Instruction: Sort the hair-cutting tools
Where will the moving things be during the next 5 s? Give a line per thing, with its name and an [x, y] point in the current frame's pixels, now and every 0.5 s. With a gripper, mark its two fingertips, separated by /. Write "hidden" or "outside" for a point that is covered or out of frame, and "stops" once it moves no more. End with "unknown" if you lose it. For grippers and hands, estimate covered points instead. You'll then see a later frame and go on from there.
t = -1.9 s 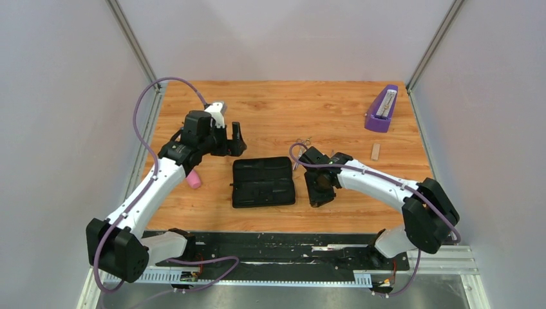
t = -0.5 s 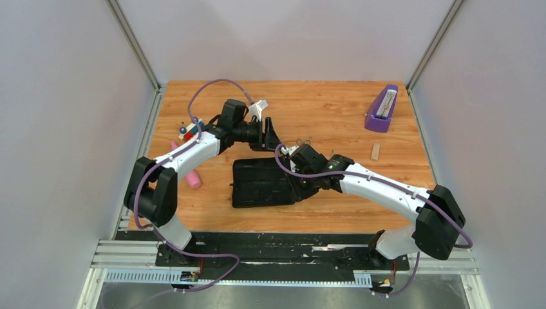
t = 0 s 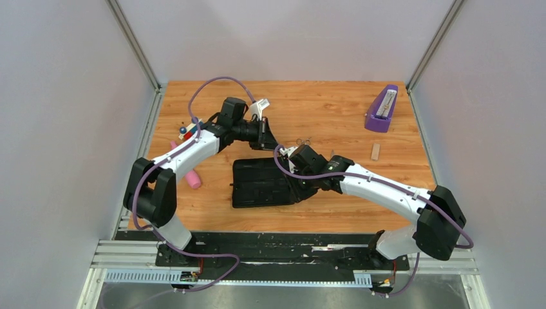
black comb: [284, 168] [260, 164] [240, 166] [234, 170] [236, 171] [238, 171] [241, 172] [248, 175] [258, 176] [260, 180] [260, 180]
robot's left gripper: [282, 149]/[282, 149] [253, 141]/[253, 141] [217, 151]/[217, 151] [211, 158]/[211, 158] [214, 161]/[214, 161] [218, 163]/[218, 163] [221, 166]/[221, 166] [230, 168]/[230, 168] [242, 170]/[243, 169] [229, 172]/[244, 165] [227, 181]/[237, 178]
robot's right gripper: [292, 199]/[298, 196] [286, 186]/[300, 181] [291, 170]/[302, 170] [291, 170]/[296, 171] [291, 171]/[292, 171] [291, 171]/[292, 171] [290, 171]/[291, 171] [290, 171]/[291, 171] [289, 170]/[290, 170] [288, 170]/[291, 171] [283, 173]/[292, 172]

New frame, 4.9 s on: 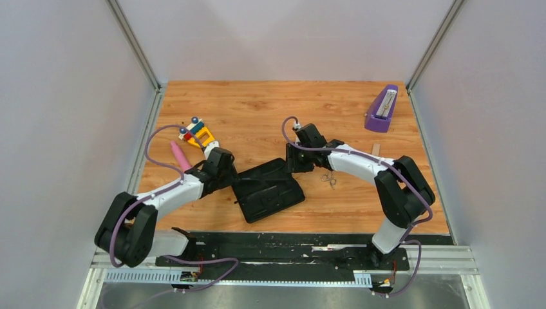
robot's left gripper: [226, 181]/[237, 177] [232, 171]/[236, 170] [232, 171]/[240, 169] [233, 171]/[240, 169] stops
robot's right gripper: [285, 172]/[294, 171] [282, 182]/[290, 178] [282, 180]/[291, 177] [277, 187]/[286, 180] [282, 185]/[291, 178] [284, 180]/[291, 176] [285, 180]/[290, 177] [278, 179]/[282, 177] [280, 179]/[285, 177] [284, 180]/[289, 179] [284, 184]/[292, 182]

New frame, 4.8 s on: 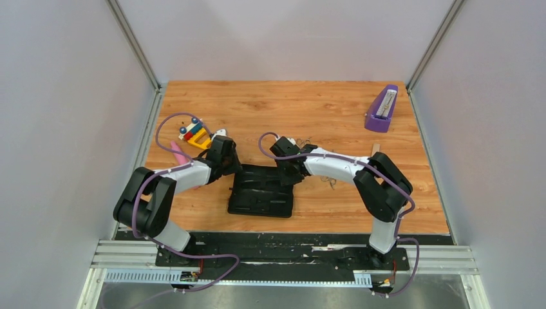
black zip tool case: [261, 190] [261, 179] stops
black comb: [261, 176] [267, 167] stops
silver thinning shears: [300, 153] [302, 153] [303, 153] [303, 153] [306, 155] [312, 160] [312, 160] [311, 159] [312, 159] [309, 147] [305, 141]
robot's left gripper: [235, 168]/[241, 166] [243, 154]/[249, 152] [241, 146]/[260, 142] [222, 163]/[243, 158] [220, 184]/[233, 181] [217, 182]/[237, 177] [219, 168]/[240, 163] [219, 168]/[241, 162] [230, 162]/[251, 159] [267, 156]/[284, 156] [293, 152]/[306, 155]
robot's right gripper: [285, 184]/[290, 183] [293, 158]/[308, 157] [299, 142]/[312, 143] [299, 147]/[310, 147] [305, 150]/[309, 150] [313, 150]/[313, 150] [312, 148]/[316, 148] [312, 148]/[315, 148] [316, 152]/[317, 152] [314, 134]/[315, 134] [311, 130]/[311, 130]

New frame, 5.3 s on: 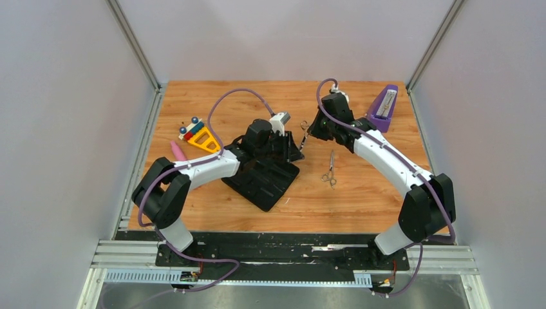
black zip tool case: [261, 177] [261, 177] [261, 177] [261, 177] [261, 177] [261, 177] [261, 177] [261, 177] [266, 167] [273, 154] [274, 154]
black comb: [270, 165] [270, 165] [270, 165] hidden hidden [270, 165] [270, 165] [270, 165] [269, 153] [270, 142] [270, 142]
silver thinning shears: [304, 139] [294, 132] [290, 134] [297, 139] [300, 141] [310, 150] [312, 155] [311, 159] [309, 169] [307, 170] [305, 166]
robot's left gripper: [300, 156]/[304, 156] [288, 150]/[288, 150] [277, 146]/[277, 146] [281, 147]/[281, 147] [280, 144]/[282, 148] [252, 136]/[268, 155] [216, 156]/[234, 164] [223, 172]/[232, 174] [239, 176]/[239, 176] [248, 176]/[248, 176] [248, 176]/[248, 176]
robot's right gripper: [309, 131]/[310, 131] [313, 121]/[332, 128] [310, 120]/[325, 129] [302, 126]/[311, 135] [302, 131]/[303, 132] [318, 139]/[319, 140] [321, 143]/[321, 144] [320, 147]/[321, 148] [317, 159]/[318, 160] [315, 157]/[315, 157] [311, 154]/[312, 155]

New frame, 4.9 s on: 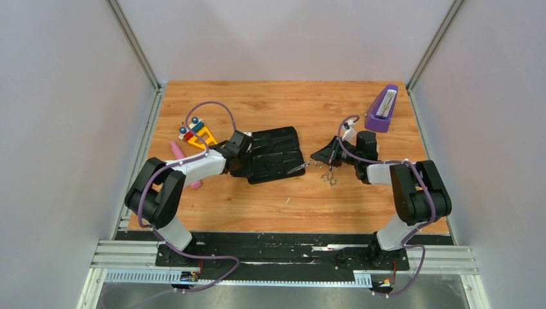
silver thinning shears: [305, 166] [304, 165] [297, 172] [294, 181] [295, 181] [295, 181] [293, 180] [288, 180] [283, 180] [278, 180] [276, 180]
robot's left gripper: [248, 176]/[248, 176] [247, 175]/[248, 175] [239, 170]/[242, 171] [238, 169]/[240, 169] [238, 169]/[240, 169] [239, 170]/[241, 170] [239, 170]/[241, 170] [239, 170]/[241, 170] stops
robot's right gripper: [311, 155]/[312, 155] [309, 154]/[309, 155] [301, 162]/[302, 162] [302, 170]/[308, 171] [309, 171]/[318, 173] [308, 182]/[314, 183] [306, 185]/[311, 185] [306, 186]/[307, 186] [301, 186]/[302, 186] [293, 185]/[295, 185] [289, 184]/[290, 184]

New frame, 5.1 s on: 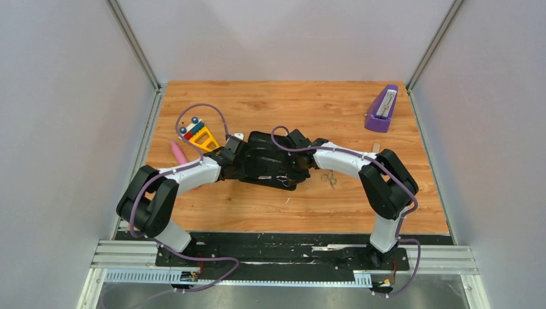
black comb: [274, 146] [274, 146] [273, 146] [271, 147] [271, 147] [271, 147] [270, 147] [264, 148] [262, 149] [262, 149] hidden
robot's left gripper: [240, 175]/[241, 175] [240, 175]/[241, 175] [239, 176]/[241, 176] [239, 177]/[241, 176] [239, 177]/[241, 177] [239, 177]/[241, 177] [239, 177]/[241, 178] [241, 183]/[243, 183] [230, 184]/[247, 187] [235, 169]/[257, 173] [267, 158]/[287, 163]
robot's right gripper: [289, 184]/[290, 184] [283, 185]/[290, 185] [289, 177]/[298, 176] [287, 180]/[292, 179] [288, 185]/[290, 184] [286, 183]/[288, 182] [286, 178]/[295, 176] [326, 155]/[341, 156] [325, 165]/[337, 166] [331, 164]/[332, 165] [325, 159]/[326, 160]

